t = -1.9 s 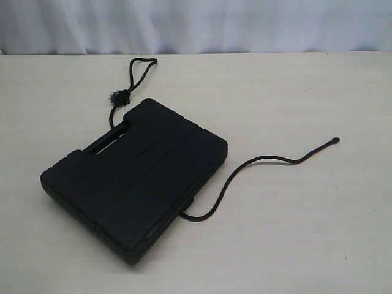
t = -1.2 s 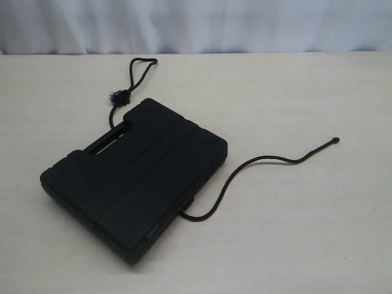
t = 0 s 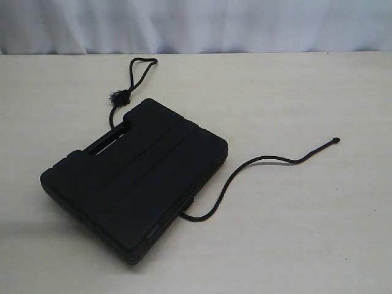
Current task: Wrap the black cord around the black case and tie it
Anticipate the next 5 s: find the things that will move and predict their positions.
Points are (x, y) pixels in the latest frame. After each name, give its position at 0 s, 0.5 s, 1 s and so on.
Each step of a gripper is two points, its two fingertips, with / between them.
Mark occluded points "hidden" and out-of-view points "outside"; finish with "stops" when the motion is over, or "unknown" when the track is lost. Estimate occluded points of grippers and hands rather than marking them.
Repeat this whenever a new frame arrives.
black plastic case: (135, 179) (135, 179) (135, 179) (135, 179) (137, 177) (142, 169) (169, 161) (183, 153) (183, 153) (183, 153) (185, 148)
black cord: (208, 150) (208, 150) (208, 150) (208, 150) (210, 146) (214, 142) (220, 136) (225, 131) stops
robot's left gripper: outside (73, 87)/(73, 87) (83, 115)/(105, 125) (94, 138)/(114, 148) (101, 148)/(109, 151) (97, 138)/(107, 139) (125, 133)/(137, 131) (142, 125)/(155, 120) (143, 124)/(155, 119) (143, 124)/(155, 119) (145, 120)/(157, 115)
robot's right gripper: outside outside (307, 102)/(314, 103) (271, 126)/(300, 125) (271, 126)/(300, 125) (246, 144)/(272, 117) (251, 141)/(273, 90) (215, 234)/(247, 170) (158, 238)/(193, 179) (143, 242)/(170, 194) (167, 203)/(199, 167)

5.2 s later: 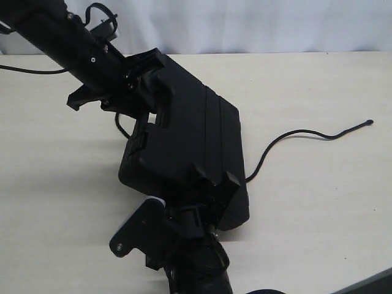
black plastic case: (186, 144) (188, 142) (190, 140) (193, 137) (194, 137) (194, 137) (194, 137) (196, 136) (211, 137) (225, 131) (230, 134)
black cord: (227, 129) (227, 129) (227, 129) (227, 129) (227, 129) (227, 129) (222, 128) (202, 123) (208, 137) (208, 156) (208, 135)
robot's left gripper: (147, 115)/(159, 110) (151, 110)/(163, 107) (139, 73)/(162, 75) (86, 60)/(104, 79) (98, 94)/(118, 102) (118, 94)/(138, 99) (128, 97)/(133, 98) (81, 96)/(87, 99) (113, 124)/(116, 131) (114, 150)/(116, 158) (105, 103)/(109, 111)
robot's right gripper: (166, 197)/(194, 167) (167, 195)/(196, 167) (168, 194)/(199, 167) (171, 189)/(206, 166) (171, 189)/(206, 166) (171, 189)/(206, 166) (171, 189)/(206, 166) (173, 189)/(208, 166) (203, 207)/(240, 182) (224, 192)/(261, 171) (238, 196)/(274, 175)

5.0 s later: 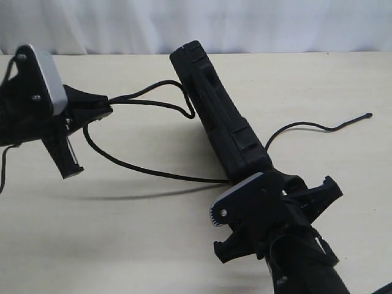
black plastic case: (230, 134) (230, 134) (230, 134) (230, 134) (230, 134) (230, 134) (230, 134) (225, 134) (219, 138) (215, 142) (215, 142)
black cord: (208, 135) (213, 135) (211, 136) (212, 146) (213, 158) (217, 158) (221, 158) (248, 140) (245, 138) (239, 135) (239, 135)
robot's left gripper: (105, 103)/(109, 111) (112, 102)/(115, 111) (103, 106)/(106, 114) (119, 138)/(122, 145) (120, 164)/(121, 172) (124, 182)/(125, 190) (136, 168)/(138, 175) (181, 140)/(184, 147) (179, 135)/(182, 142) (174, 126)/(177, 132) (173, 125)/(177, 131)
robot's right gripper: (238, 196)/(274, 175) (238, 196)/(274, 174) (238, 196)/(273, 174) (238, 196)/(273, 174) (238, 196)/(273, 174) (238, 196)/(273, 174) (237, 195)/(272, 174) (236, 197)/(270, 174) (230, 206)/(276, 177) (226, 220)/(281, 185) (262, 116)/(326, 101)

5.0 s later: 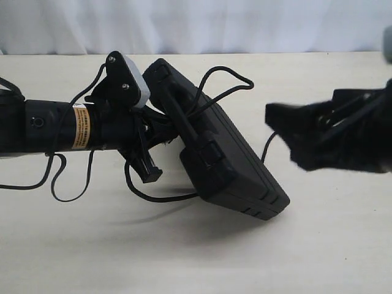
black plastic case: (215, 142) (215, 142) (215, 142) (213, 143) (205, 155) (196, 171) stops
black cord: (239, 135) (239, 135) (239, 135) (238, 130) (239, 128) (240, 126) (240, 123) (240, 125) (240, 126) (244, 130) (244, 130)
robot's left gripper: (173, 125)/(177, 131) (173, 125)/(176, 131) (172, 125)/(176, 131) (168, 123)/(174, 135) (141, 79)/(154, 109) (142, 86)/(159, 113) (175, 128)/(188, 151) (190, 133)/(193, 138) (190, 134)/(192, 138) (193, 140)/(195, 144) (192, 141)/(194, 145)
robot's right gripper: (262, 116)/(326, 101) (256, 97)/(286, 104) (216, 83)/(234, 104) (221, 85)/(222, 87) (221, 83)/(223, 85) (222, 81)/(224, 83) (223, 75)/(225, 77) (223, 77)/(225, 79) (268, 52)/(293, 74) (340, 107)/(373, 120) (323, 107)/(355, 118)

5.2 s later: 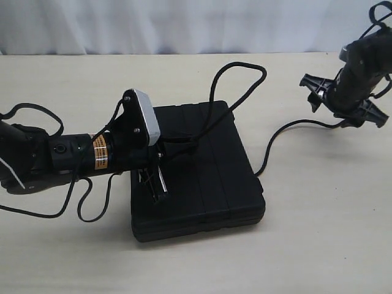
black cord: (244, 130) (244, 130) (241, 129) (233, 125) (225, 126) (218, 126) (213, 126) (211, 127) (210, 125) stops
robot's left gripper: (191, 141)/(193, 145) (191, 141)/(193, 145) (191, 141)/(193, 145) (191, 141)/(193, 145) (189, 138)/(191, 141) (190, 139)/(192, 143) (192, 137)/(194, 141) (198, 150)/(200, 156) (185, 121)/(201, 150) (177, 83)/(201, 101) (201, 56)/(226, 59)
robot's right gripper: (315, 110)/(342, 125) (308, 113)/(332, 131) (319, 123)/(321, 125) (313, 109)/(316, 110) (281, 130)/(283, 129) (265, 124)/(267, 123) (253, 111)/(255, 109) (233, 109)/(235, 107) stops

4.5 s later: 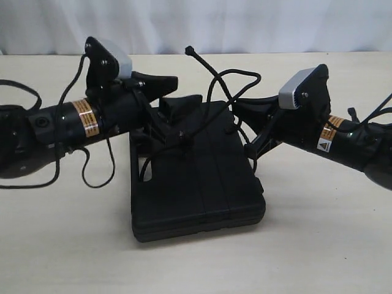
black plastic case: (196, 171) (196, 171) (196, 171) (196, 171) (196, 171) (196, 171) (196, 171) (196, 171) (196, 171) (196, 171) (173, 171)
black cord: (209, 124) (209, 124) (209, 124) (209, 125) (207, 126) (207, 126) (206, 128) (205, 127) (205, 127) (205, 127) (196, 130)
robot's left gripper: (177, 83)/(201, 101) (201, 56)/(226, 59) (221, 65)/(229, 66) (216, 60)/(217, 60) (220, 41)/(220, 41) (232, 43)/(232, 43) (208, 62)/(218, 66) (137, 85)/(162, 90) (25, 62)/(45, 68) (120, 160)/(145, 165) (133, 160)/(146, 160)
robot's right gripper: (233, 106)/(234, 105) (233, 106)/(234, 105) (232, 106)/(234, 104) (237, 121)/(260, 104) (234, 110)/(257, 84) (231, 106)/(234, 102) (231, 96)/(233, 94) (234, 92)/(236, 90) stops

